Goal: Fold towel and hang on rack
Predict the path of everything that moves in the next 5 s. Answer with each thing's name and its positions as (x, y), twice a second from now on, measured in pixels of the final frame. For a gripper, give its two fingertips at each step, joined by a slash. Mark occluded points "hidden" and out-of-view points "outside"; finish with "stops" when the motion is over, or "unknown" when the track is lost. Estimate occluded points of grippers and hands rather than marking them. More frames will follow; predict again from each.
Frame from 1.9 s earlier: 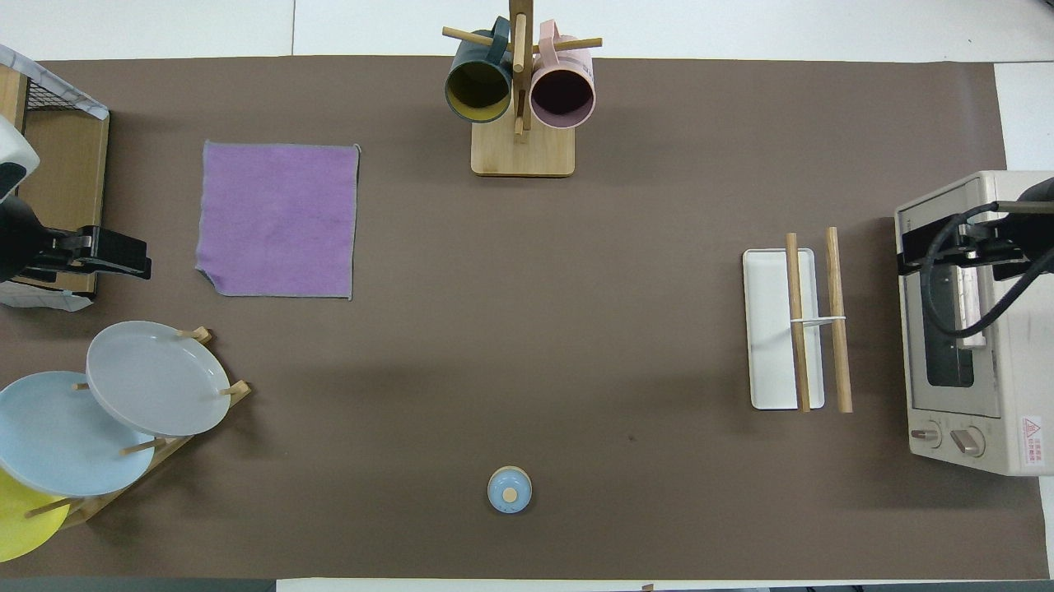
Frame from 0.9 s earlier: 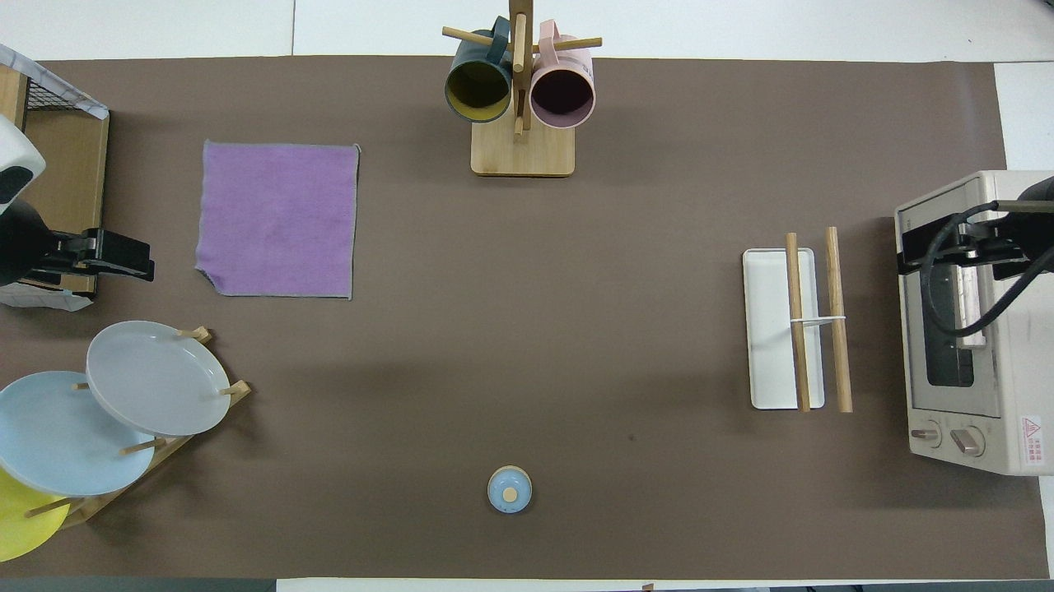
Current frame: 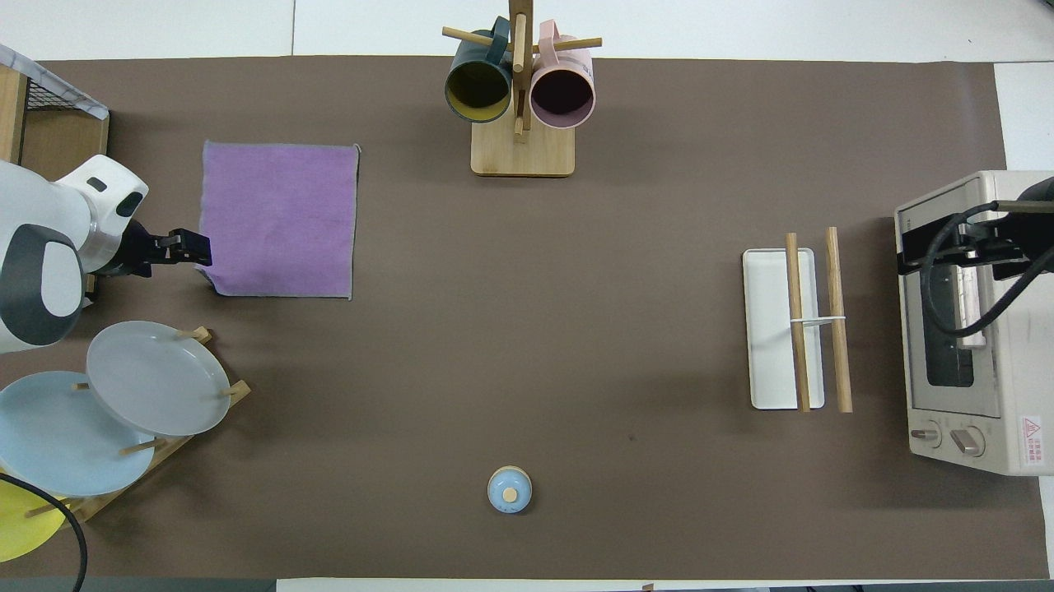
purple and grey towel: (278, 219) (278, 219) (278, 219) (278, 219) (278, 219) (287, 222) (311, 230) (335, 238) (346, 242) stops
robot's left gripper: (205, 257)/(149, 268) (215, 257)/(172, 274) (216, 269)/(187, 282) (208, 277)/(201, 281) (205, 279)/(204, 279) (225, 266)/(224, 266) (373, 295)/(372, 294) (376, 292)/(375, 291) (387, 284)/(348, 270) (379, 280)/(323, 284) (369, 286)/(321, 305)
robot's right gripper: (995, 269)/(904, 264) (995, 269)/(904, 264) (995, 269)/(904, 264) (995, 269)/(904, 264) (995, 269)/(904, 264) (995, 269)/(904, 264) (995, 269)/(904, 264) (995, 269)/(904, 264) (995, 269)/(904, 264) (947, 266)/(858, 269) (869, 272)/(790, 278)

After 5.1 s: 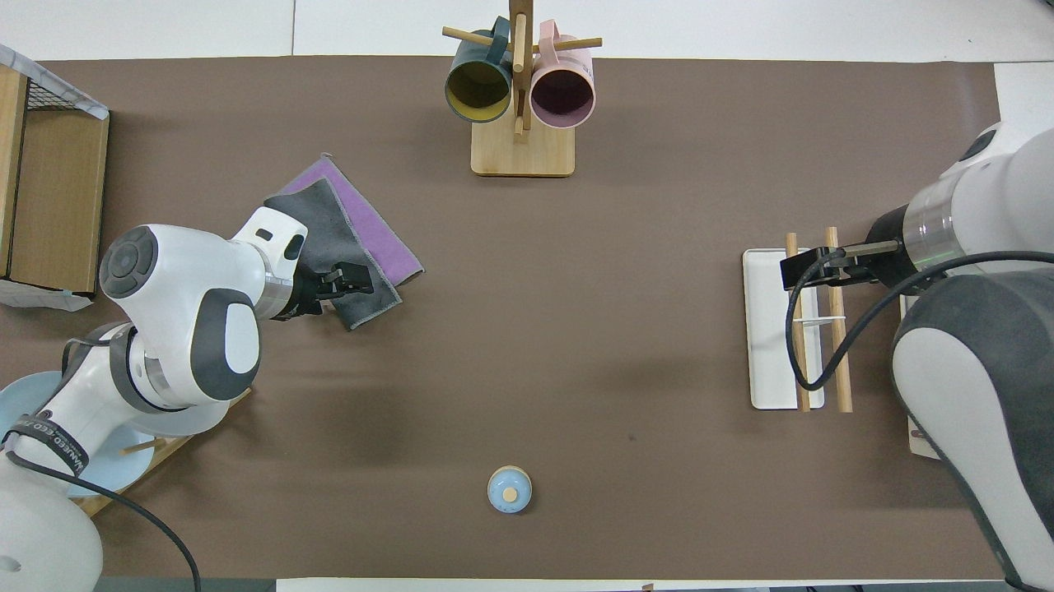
purple and grey towel: (346, 242) (346, 242) (346, 242) (347, 240) (354, 244) (377, 263) (433, 275) (473, 278) (480, 272) stops
robot's left gripper: (367, 284)/(320, 305) (361, 285)/(323, 305) (351, 293)/(341, 299) (348, 295)/(346, 296) (356, 275)/(355, 276) (371, 249)/(369, 251) (436, 257)/(436, 260) (480, 254)/(480, 257) (486, 246)/(487, 249) stops
robot's right gripper: (867, 273)/(788, 279) (864, 274)/(785, 282) (866, 283)/(786, 282) (824, 299)/(751, 278) (768, 314)/(712, 265) (691, 298)/(657, 228) (561, 276)/(548, 198) (545, 281)/(538, 202) (539, 287)/(530, 208) (520, 290)/(510, 229) (524, 268)/(523, 267)

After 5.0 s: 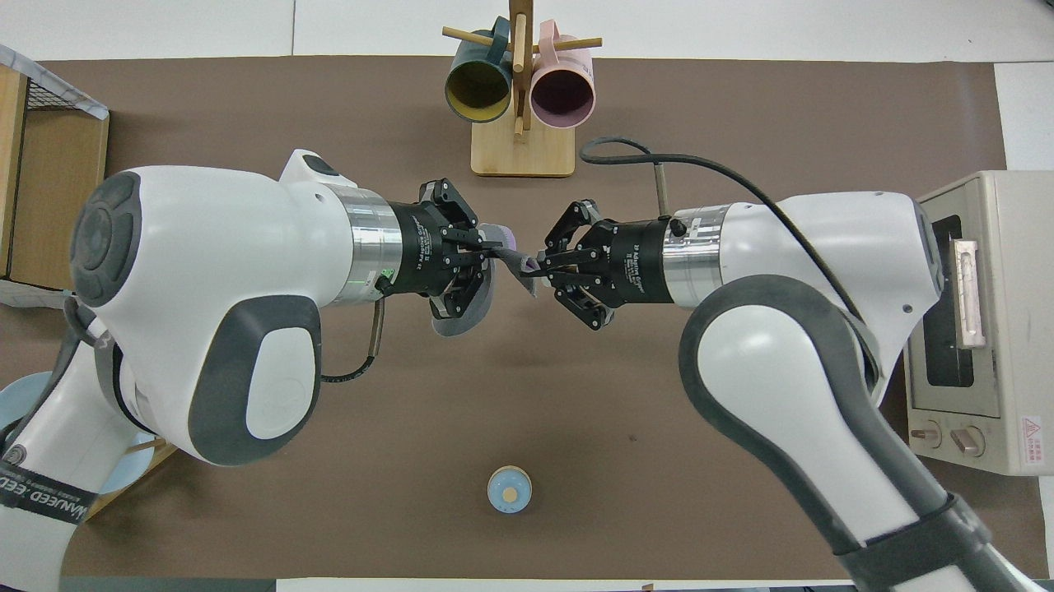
purple and grey towel: (484, 273) (522, 274) (590, 288) (736, 306) (799, 297) (800, 301) stops
robot's left gripper: (493, 246)/(493, 248) (497, 245)/(498, 257) (451, 196)/(445, 275) (289, 193)/(250, 253) (201, 224)/(127, 245) (144, 263)/(57, 268) (158, 273)/(73, 278) (154, 271)/(70, 277) stops
robot's right gripper: (523, 269)/(523, 267) (545, 264)/(545, 262) (594, 280)/(593, 279) (779, 284)/(778, 283) (914, 287)/(912, 287) (936, 298)/(935, 298) (961, 299)/(913, 302) (968, 262)/(887, 274) (963, 267)/(877, 277) (969, 264)/(881, 274) (975, 255)/(885, 264)

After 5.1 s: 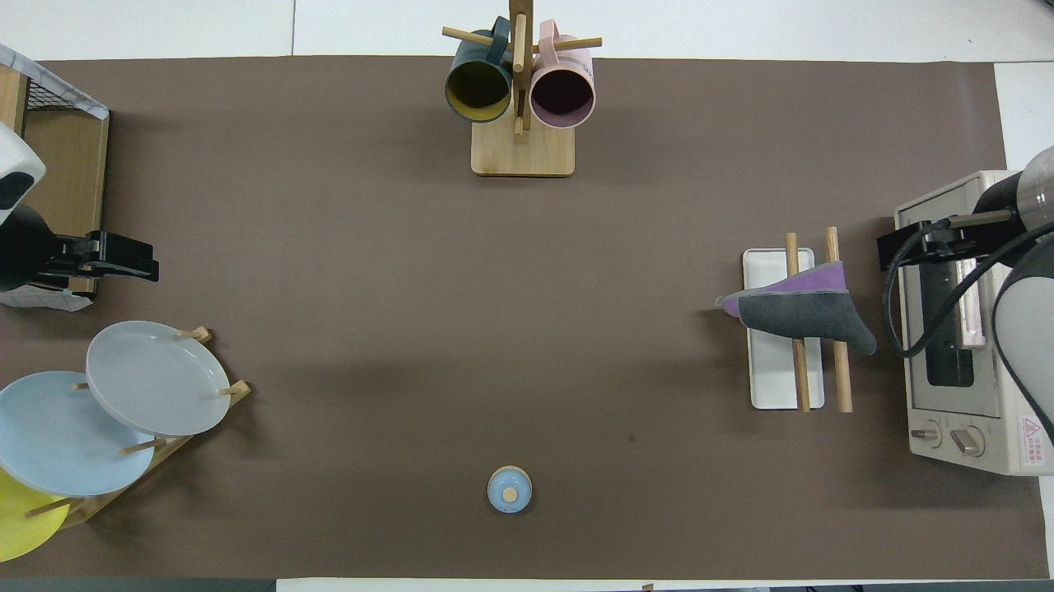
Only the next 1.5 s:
robot's right gripper: (976, 251)/(886, 259) (958, 268)/(871, 273) stops

